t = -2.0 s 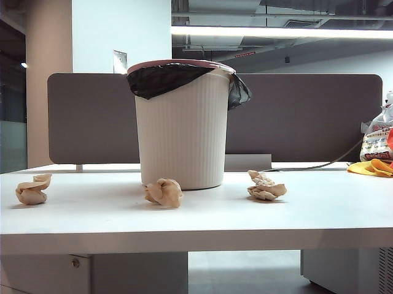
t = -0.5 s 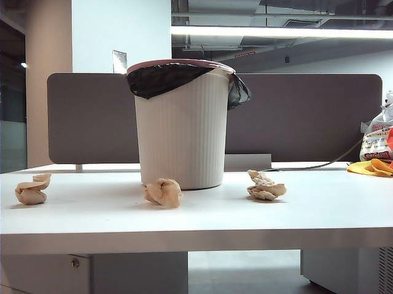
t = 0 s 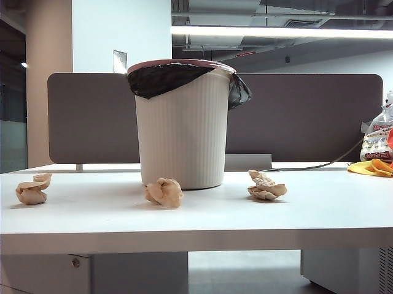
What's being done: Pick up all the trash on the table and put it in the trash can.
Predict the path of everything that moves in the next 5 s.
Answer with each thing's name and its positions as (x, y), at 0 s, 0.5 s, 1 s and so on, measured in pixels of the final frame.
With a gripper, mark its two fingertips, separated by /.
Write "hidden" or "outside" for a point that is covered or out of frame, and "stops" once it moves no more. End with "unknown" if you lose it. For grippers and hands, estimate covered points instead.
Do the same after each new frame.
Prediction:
crumpled brown paper ball: (33, 190) (33, 190) (33, 190) (32, 189) (31, 189) (56, 167) (103, 32) hidden (169, 48) hidden hidden
robot's left gripper: outside (14, 118)/(43, 117) (9, 162)/(58, 163) (9, 176)/(57, 181) (13, 184)/(44, 188) (39, 178)/(42, 178) (92, 38)/(95, 36) outside (161, 46)/(163, 45) (145, 49)/(177, 43) outside

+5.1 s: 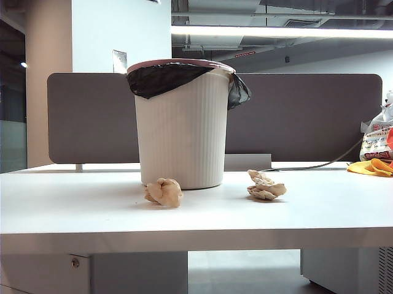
crumpled brown paper ball: (164, 192) (164, 192) (164, 192) (164, 192) (164, 192) (164, 192) (164, 192) (170, 192) (184, 191) stops
robot's left gripper: (156, 2)/outside (136, 36)/(177, 16) outside outside (102, 70)/(157, 67) (126, 152)/(174, 143) (140, 177)/(187, 167) (146, 193)/(193, 183) (174, 176)/(177, 175) (160, 160)/(205, 144) (165, 177)/(208, 168)

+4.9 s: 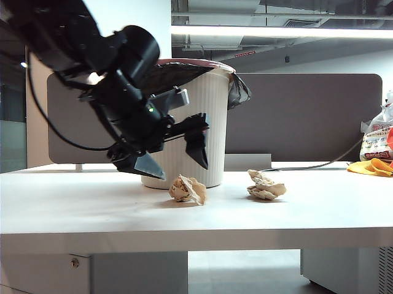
crumpled brown paper ball: (187, 190) (189, 185) (201, 153) hidden (174, 45) hidden hidden hidden hidden hidden hidden
robot's left gripper: (164, 176)/(208, 166) (158, 200)/(203, 193) (192, 179)/(195, 178) outside (166, 50)/(168, 49) (148, 45)/(181, 36) outside (244, 95)/(293, 75) (245, 175)/(293, 170) (239, 176)/(285, 174) (264, 184)/(267, 184)

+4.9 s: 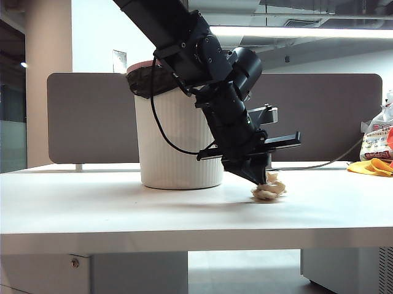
crumpled brown paper ball: (268, 187) hidden hidden (174, 34) (180, 59) stops
robot's left gripper: (262, 184)/(265, 184) (273, 46)/(276, 44) outside (144, 20)/(180, 9) (139, 8)/outside outside outside (8, 23)/(10, 20) outside/(3, 131) outside outside
robot's right gripper: outside outside outside outside outside outside outside (351, 63)/(351, 63) (370, 155)/(370, 155) (376, 184)/(377, 184) (378, 181)/(380, 182)

